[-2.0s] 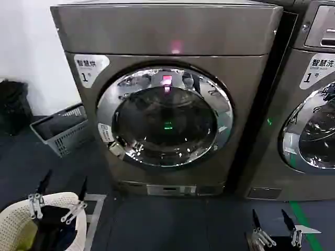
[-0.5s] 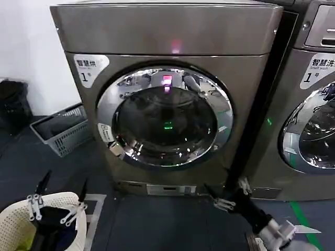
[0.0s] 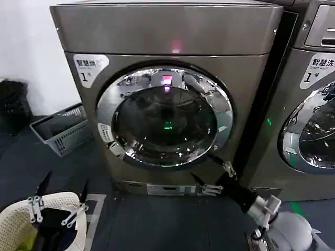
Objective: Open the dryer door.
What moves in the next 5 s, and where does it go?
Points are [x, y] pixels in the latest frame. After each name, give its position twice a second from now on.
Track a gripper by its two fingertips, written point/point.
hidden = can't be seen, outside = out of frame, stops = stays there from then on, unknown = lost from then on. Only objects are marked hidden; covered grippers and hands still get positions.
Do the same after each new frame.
round chrome-rimmed glass dryer door: [165, 118] [165, 118] [165, 118] [165, 118] [165, 118] [165, 118] [165, 118] [165, 118] [163, 121] [161, 126] [160, 131]
left gripper: [52, 170]/[88, 179] [49, 172]/[86, 179] [49, 173]/[87, 180] [48, 173]/[87, 180] [50, 174]/[88, 181] [49, 174]/[87, 180] [49, 173]/[87, 180] [50, 173]/[87, 180] [45, 168]/[82, 175] [40, 161]/[76, 168] [35, 154]/[69, 160]
right gripper: [191, 173]/[207, 154] [174, 161]/[191, 143] [151, 153]/[171, 134] [137, 149]/[157, 131] [127, 146]/[146, 129] [117, 142]/[135, 124] [108, 143]/[126, 124] [100, 144]/[117, 124] [99, 155]/[114, 132] [100, 168]/[113, 143] [101, 182]/[113, 153]

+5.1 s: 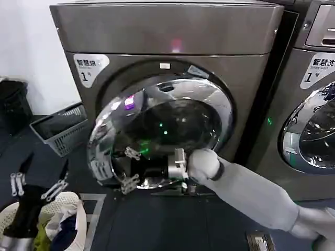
round chrome-rimmed glass dryer door: [159, 132] [160, 143] [165, 154] [173, 166] [188, 177] [232, 187] [279, 186] [291, 177] [297, 164] stops
left gripper: [33, 152]/[68, 159] [61, 138]/[89, 154] [99, 138]/[120, 167] [125, 138]/[143, 173] [156, 144]/[175, 177] [196, 152]/[213, 181] [234, 158]/[251, 191] [272, 164]/[288, 198] [281, 154]/[301, 181] [274, 152]/[294, 179] [235, 149]/[249, 181]
right gripper: [102, 185]/[113, 155] [114, 206]/[121, 168] [146, 209]/[152, 170] [213, 189]/[226, 157] [275, 186]/[295, 162] outside outside outside outside outside outside

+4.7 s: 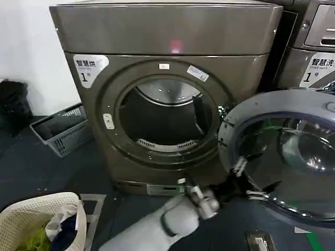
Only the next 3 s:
left gripper: [266, 147]/[281, 181] [214, 151]/[227, 181] [123, 139]/[145, 150] [64, 160]/[88, 160] [38, 203]/[52, 206] [37, 227]/[50, 219] [36, 235]/[52, 225]

